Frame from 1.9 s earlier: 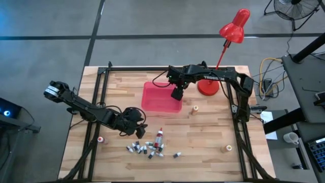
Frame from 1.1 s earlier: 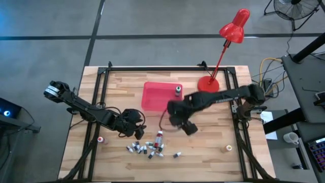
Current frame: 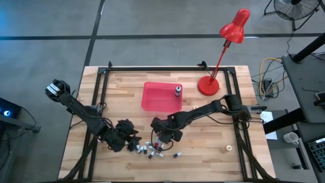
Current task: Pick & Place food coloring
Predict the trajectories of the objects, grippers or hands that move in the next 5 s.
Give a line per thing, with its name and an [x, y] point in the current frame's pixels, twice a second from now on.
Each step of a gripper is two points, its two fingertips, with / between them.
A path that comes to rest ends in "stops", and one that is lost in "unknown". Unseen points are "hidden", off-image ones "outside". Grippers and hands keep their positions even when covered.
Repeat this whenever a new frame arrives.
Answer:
red food coloring bottle: [158, 139] [159, 138] [159, 138] [160, 137] [160, 136] hidden hidden hidden hidden [206, 151] [206, 150]
robot's right gripper: [164, 135]/[158, 131] [163, 136]/[158, 133] [163, 135]/[159, 132] [164, 134]/[160, 130] [164, 133]/[160, 131] [169, 125]/[168, 121] [192, 135]/[193, 131] [208, 153]/[210, 149] [209, 156]/[213, 152] [208, 156]/[212, 152] [207, 152]/[212, 146]

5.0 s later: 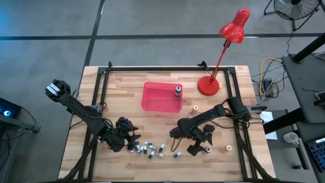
robot's right gripper: [207, 152]/[212, 146] [200, 149]/[202, 139] [208, 151]/[204, 141] [209, 151]/[205, 141] [210, 149]/[207, 141] [210, 149]/[208, 143] [206, 147]/[205, 143] [185, 115]/[186, 111] [179, 104]/[181, 101] [179, 110]/[180, 106] [178, 110]/[180, 105]

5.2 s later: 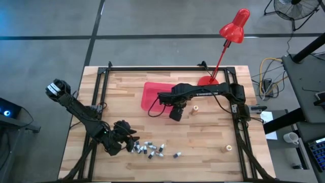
robot's right gripper: [179, 110]/[180, 105] [181, 122]/[181, 117] [194, 135]/[194, 130] [223, 151]/[222, 143] [231, 152]/[230, 141] [230, 153]/[229, 142] [230, 152]/[229, 145] [229, 153]/[228, 147] [227, 151]/[227, 145] [227, 151]/[227, 146] [196, 132]/[198, 129]

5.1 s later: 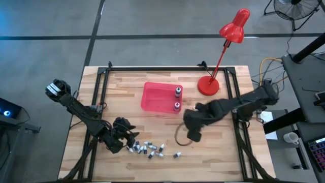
robot's left gripper: [136, 128]/[139, 133] [134, 133]/[138, 138] [127, 135]/[130, 140] [126, 128]/[129, 132] [126, 121]/[129, 125] [125, 117]/[128, 121] [124, 115]/[127, 120] [124, 115]/[127, 120] [124, 114]/[127, 119] stops
robot's right gripper: [191, 128]/[192, 124] [168, 105]/[169, 102] [171, 99]/[172, 96] [174, 97]/[175, 94] [178, 99]/[179, 95] [177, 101]/[179, 95] [186, 101]/[186, 94] [200, 110]/[200, 102] [198, 113]/[197, 104] [196, 113]/[195, 105] [196, 111]/[196, 106]

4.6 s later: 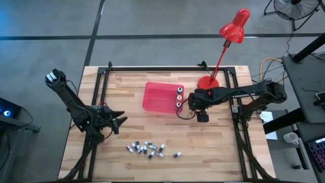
orange food coloring bottle: [194, 110] [194, 110] [194, 110] hidden hidden hidden hidden hidden hidden hidden [172, 89]
robot's left gripper: [124, 113]/[127, 117] [124, 113]/[127, 117] [124, 113]/[127, 117] [124, 113]/[127, 117] [124, 112]/[127, 116] [124, 114]/[127, 118] [124, 113]/[127, 116] [124, 119]/[127, 123] [115, 123]/[117, 129] [104, 131]/[105, 138] [103, 133]/[104, 140]
robot's right gripper: [196, 112]/[195, 105] [196, 111]/[195, 106] [195, 111]/[195, 107] [190, 103]/[190, 100] [168, 93]/[168, 90] [172, 87]/[172, 84] [171, 87]/[172, 82] [167, 88]/[169, 82] [159, 90]/[159, 83] [159, 92]/[159, 85] [159, 93]/[159, 86]

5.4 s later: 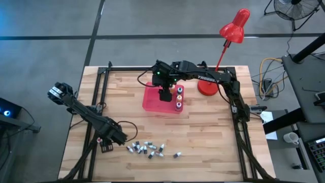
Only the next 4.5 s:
robot's left gripper: [103, 135]/[104, 142] [98, 136]/[99, 143] [100, 136]/[101, 142] [100, 139]/[100, 141] [101, 139]/[101, 140] [103, 139]/[104, 143] [99, 142]/[100, 148] [98, 143]/[98, 149] [99, 144]/[99, 147] [115, 129]/[116, 132]
robot's right gripper: [159, 93]/[159, 86] [159, 93]/[159, 86] [159, 93]/[159, 86] [161, 96]/[161, 89] [160, 96]/[160, 89] [160, 96]/[160, 89] [161, 96]/[161, 89] [161, 96]/[161, 89] [161, 96]/[161, 89] [173, 99]/[173, 92]

